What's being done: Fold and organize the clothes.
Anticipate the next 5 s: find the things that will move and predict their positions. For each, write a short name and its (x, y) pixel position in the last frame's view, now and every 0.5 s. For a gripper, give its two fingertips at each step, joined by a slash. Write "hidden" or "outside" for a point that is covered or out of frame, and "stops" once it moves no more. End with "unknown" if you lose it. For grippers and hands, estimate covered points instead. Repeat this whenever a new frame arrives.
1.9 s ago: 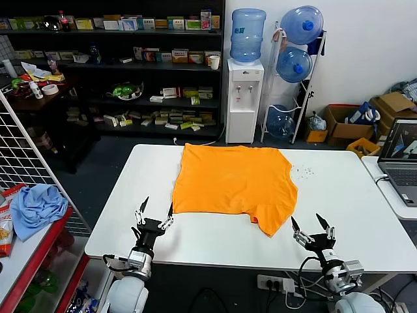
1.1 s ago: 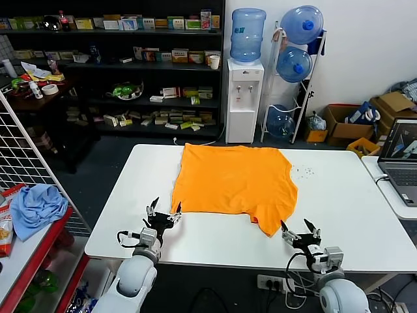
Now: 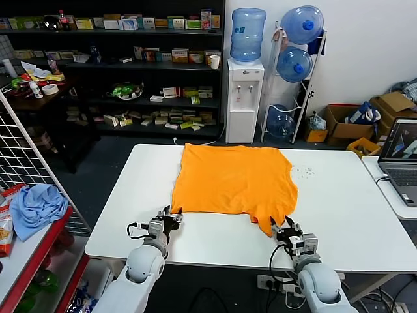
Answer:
orange T-shirt: (237, 183) (235, 185) (236, 196) (238, 209) (238, 201) (237, 198) (237, 197) (237, 197) (237, 197) (243, 200) (244, 201)
robot's left gripper: (168, 206)/(181, 208) (174, 213)/(175, 213) (166, 222)/(168, 222) (163, 233)/(164, 234) (167, 214)/(169, 214) (175, 201)/(176, 201) (163, 206)/(178, 210) (158, 215)/(180, 220) (158, 212)/(176, 215) (166, 216)/(171, 217) (170, 215)/(179, 216)
robot's right gripper: (285, 219)/(273, 220) (286, 223)/(284, 223) (302, 235)/(300, 235) (310, 242)/(308, 243) (303, 218)/(301, 219) (294, 202)/(290, 204) (310, 212)/(291, 218) (317, 225)/(295, 231) (312, 229)/(300, 232) (311, 234)/(309, 235) (312, 237)/(310, 237)

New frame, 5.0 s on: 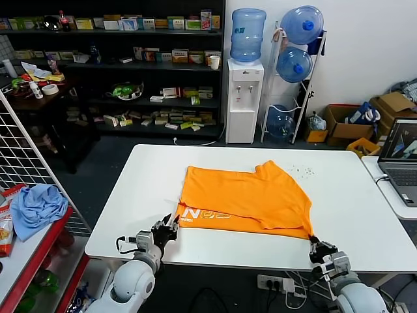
orange T-shirt: (244, 201) (244, 205) (244, 211) (246, 219) (246, 219) (246, 219) (246, 219) (246, 219) (243, 217) (240, 215) (243, 221)
robot's left gripper: (170, 215)/(179, 216) (173, 222)/(180, 223) (169, 232)/(171, 232) (169, 244)/(176, 246) (164, 212)/(185, 216) (174, 186)/(195, 190) (176, 174)/(196, 177) (176, 182)/(196, 185) (181, 189)/(189, 191) (180, 189)/(182, 189) (173, 193)/(175, 193)
robot's right gripper: (312, 237)/(310, 237) (312, 238)/(310, 238) (318, 243)/(316, 244) (328, 249)/(317, 252) (331, 222)/(306, 227) (315, 194)/(293, 198) (302, 178)/(282, 181) (292, 183)/(275, 185) (281, 184)/(276, 185) (282, 180)/(281, 180) (296, 195)/(294, 195)

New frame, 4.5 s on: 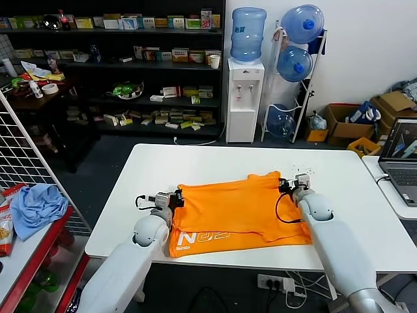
orange T-shirt: (240, 215) (243, 221) (245, 228) (246, 230) (246, 230) (245, 231) (232, 228) (199, 222) (201, 220) (218, 221) (222, 224)
robot's left gripper: (180, 189)/(182, 189) (173, 193)/(175, 193) (176, 221)/(178, 221) (164, 218)/(180, 221) (163, 228)/(186, 228) (171, 231)/(183, 231) (175, 229)/(176, 229) (139, 209)/(141, 209) (146, 196)/(148, 197) (205, 204)/(207, 204) (243, 212)/(252, 213)
robot's right gripper: (282, 180)/(281, 180) (296, 195)/(294, 195) (305, 222)/(301, 223) (311, 226)/(294, 232) (314, 229)/(291, 237) (313, 228)/(290, 237) (312, 229)/(289, 237) (311, 224)/(288, 231) (323, 210)/(297, 215) (331, 208)/(304, 212) (329, 209)/(302, 212)

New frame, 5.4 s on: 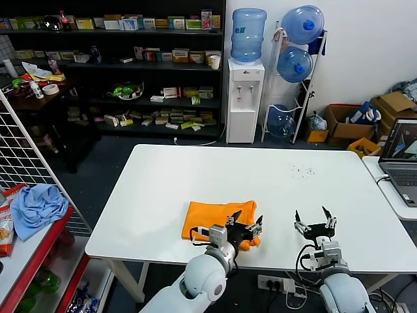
orange T-shirt: (222, 224) (222, 224) (222, 224) (222, 224) (226, 225) (219, 222) (177, 215) (115, 198) (86, 190) (110, 194) (138, 199)
robot's left gripper: (244, 213)/(265, 218) (194, 210)/(216, 214) (176, 215)/(196, 216) (184, 218)/(203, 218) (193, 221)/(207, 222) (194, 215)/(197, 215) (156, 209)/(159, 209) (86, 187)/(89, 188) (60, 174)/(63, 175) (109, 184)/(112, 185) (152, 195)/(155, 195)
robot's right gripper: (325, 209)/(298, 212) (321, 212)/(295, 216) (324, 215)/(297, 219) (325, 215)/(298, 219) (324, 214)/(298, 218) (322, 214)/(295, 218) (315, 211)/(289, 216) (311, 207)/(285, 212) (308, 210)/(283, 215) (312, 214)/(286, 219) (315, 215)/(289, 220)

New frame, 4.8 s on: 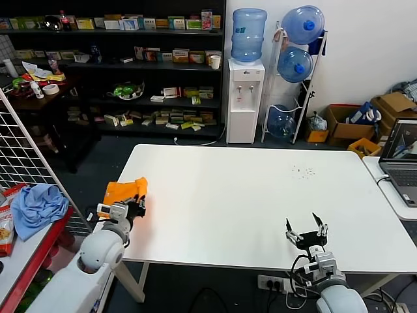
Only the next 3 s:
orange T-shirt: (124, 198) (158, 202) (191, 206) (218, 209) stops
robot's left gripper: (137, 191)/(140, 192) (175, 196)/(178, 197) (215, 203)/(218, 203) (238, 194)/(250, 194) (194, 185)/(218, 187) (154, 196)/(178, 200) (144, 198)/(168, 204)
robot's right gripper: (314, 215)/(288, 220) (317, 214)/(291, 219) (326, 214)/(299, 219) (330, 212)/(303, 215) (325, 206)/(298, 209) (323, 204)/(297, 206) (327, 201)/(301, 202)

